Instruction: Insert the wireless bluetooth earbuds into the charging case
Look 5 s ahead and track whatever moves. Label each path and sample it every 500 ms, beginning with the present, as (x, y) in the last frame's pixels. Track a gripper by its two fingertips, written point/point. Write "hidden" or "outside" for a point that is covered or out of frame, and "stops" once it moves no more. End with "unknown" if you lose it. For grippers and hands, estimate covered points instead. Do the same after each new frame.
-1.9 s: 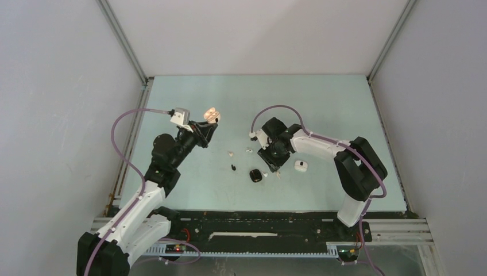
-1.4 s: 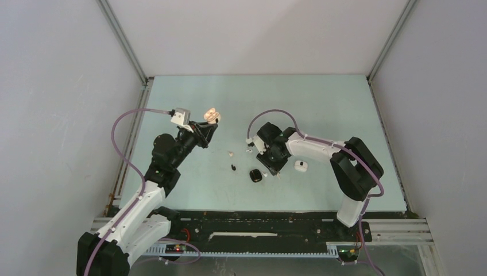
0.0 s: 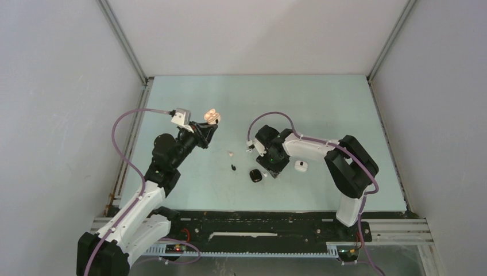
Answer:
peach charging case: (212, 116) (213, 117) (213, 117) (214, 118) (217, 118) (221, 119) (225, 120) (229, 121) (232, 124) (234, 128) (236, 132)
robot's left gripper: (214, 124)/(216, 125) (215, 124)/(217, 125) (215, 125)/(217, 126) (215, 126)/(217, 126) (215, 126)/(217, 126) (220, 126)/(222, 127) (229, 130)/(231, 131) (234, 132)/(235, 134) (234, 132)/(235, 134) (236, 136)/(238, 138) (237, 139)/(239, 141)
robot's right gripper: (274, 177)/(279, 171) (284, 164)/(287, 156) (283, 173)/(279, 163) (281, 177)/(277, 170) (278, 176)/(276, 173) (282, 153)/(281, 150) (277, 120)/(277, 117) (256, 122)/(255, 120) (249, 124)/(249, 123) (245, 128)/(244, 127) (244, 129)/(243, 128)

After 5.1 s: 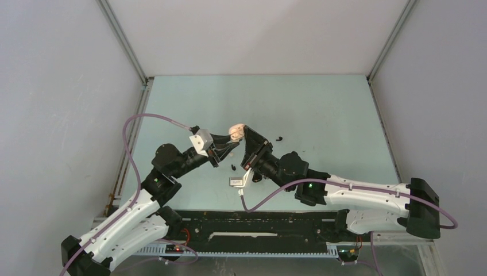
robot's right gripper: (245, 128)/(244, 127) (245, 128)/(245, 127) (244, 128)/(244, 127) (244, 131)/(243, 130) (241, 133)/(240, 132) (239, 134)/(238, 133) (238, 136)/(237, 135) (238, 136)/(237, 135) (244, 130)/(243, 129) stops

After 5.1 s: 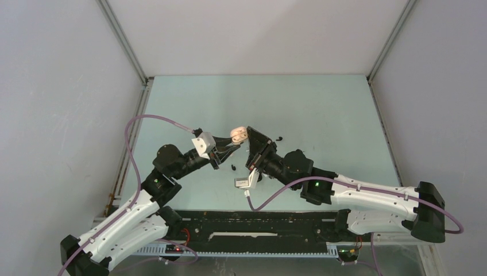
peach charging case: (240, 135) (239, 135) (238, 134) (237, 132) (235, 130) (224, 129) (193, 127) (181, 128) (175, 129) stops
peach earbud: hidden hidden hidden hidden (219, 185) (210, 191) (210, 191) (210, 191) (210, 191) hidden hidden
robot's left gripper: (238, 141)/(240, 144) (238, 141)/(240, 144) (236, 140)/(238, 143) (235, 139)/(236, 141) (234, 138)/(236, 140) (233, 138)/(235, 140) (199, 131)/(202, 133) (187, 135)/(190, 137) (180, 135)/(183, 136) stops
robot's right gripper: (248, 130)/(247, 129) (246, 132)/(245, 131) (245, 132)/(243, 131) (246, 132)/(241, 130) (259, 130)/(253, 123) (287, 141)/(289, 131) (251, 157)/(252, 152) (234, 154)/(235, 149) (222, 182)/(224, 176) (213, 194)/(217, 189) (212, 191)/(215, 187)

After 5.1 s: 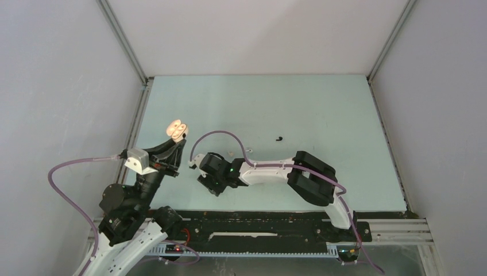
peach charging case: (177, 130) (179, 130) (179, 129) (180, 129) (184, 128) (186, 128) (186, 128) (186, 129) (189, 128) (199, 127) (209, 126)
robot's left gripper: (182, 136)/(184, 137) (184, 136)/(186, 138) (184, 136)/(187, 137) (186, 135)/(189, 137) (190, 135)/(193, 137) (190, 135)/(193, 136) (191, 135)/(193, 136) (191, 135)/(193, 137) (190, 136)/(192, 138) (198, 135)/(201, 136) (211, 133)/(213, 134)
robot's right gripper: (212, 192)/(215, 187) (211, 189)/(213, 186) (213, 184)/(216, 179) (221, 177)/(225, 172) (224, 177)/(226, 172) (235, 166)/(234, 158) (225, 174)/(223, 168) (222, 177)/(219, 171) (220, 178)/(218, 174) (233, 167)/(232, 165) (257, 113)/(257, 110)

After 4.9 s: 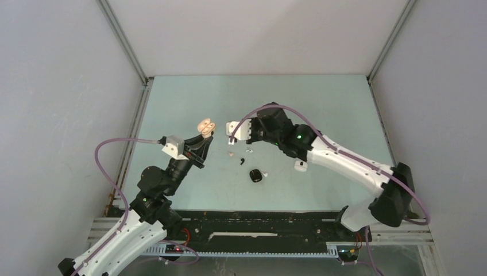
peach charging case: (206, 127) (218, 125) (213, 124) (211, 127) (213, 128) stops
peach earbud: hidden (237, 113) (226, 120) (223, 121) (219, 123) (219, 122) (219, 123) (220, 124) stops
robot's left gripper: (209, 134)/(212, 135) (220, 132)/(222, 134) (212, 131)/(215, 133) (213, 132)/(216, 134) stops
robot's right gripper: (251, 123)/(251, 120) (244, 110)/(244, 107) (226, 121)/(226, 119) (225, 119)/(225, 118) (220, 122)/(219, 121) (221, 121)/(221, 119) (222, 121)/(221, 120) (222, 122)/(222, 121) (223, 123)/(222, 122) (223, 124)/(222, 123) (225, 127)/(222, 125)

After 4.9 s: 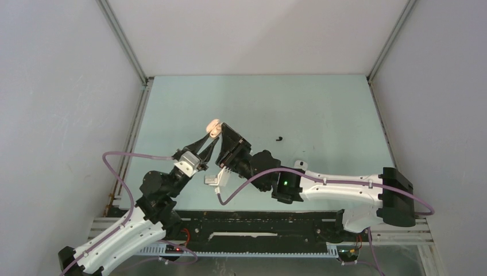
peach charging case: (214, 128) (225, 134) (234, 140) (240, 147) (246, 153) (247, 155) (247, 153) (249, 155) stops
peach earbud: (219, 127) (231, 134) (241, 140) (246, 147) (252, 154) (251, 156) (251, 155) (254, 156) stops
robot's left gripper: (216, 134)/(219, 136) (220, 135)/(222, 137) (236, 149)/(238, 152) (242, 155)/(243, 158) (243, 158)/(245, 160) (245, 160)/(246, 163) (245, 158)/(246, 161) (246, 160)/(247, 163) stops
robot's right gripper: (224, 127)/(222, 125) (248, 134)/(242, 124) (284, 148)/(283, 139) (273, 159)/(269, 146) (262, 157)/(259, 142) (255, 159)/(253, 144) (253, 160)/(251, 144) (261, 161)/(257, 144) stops

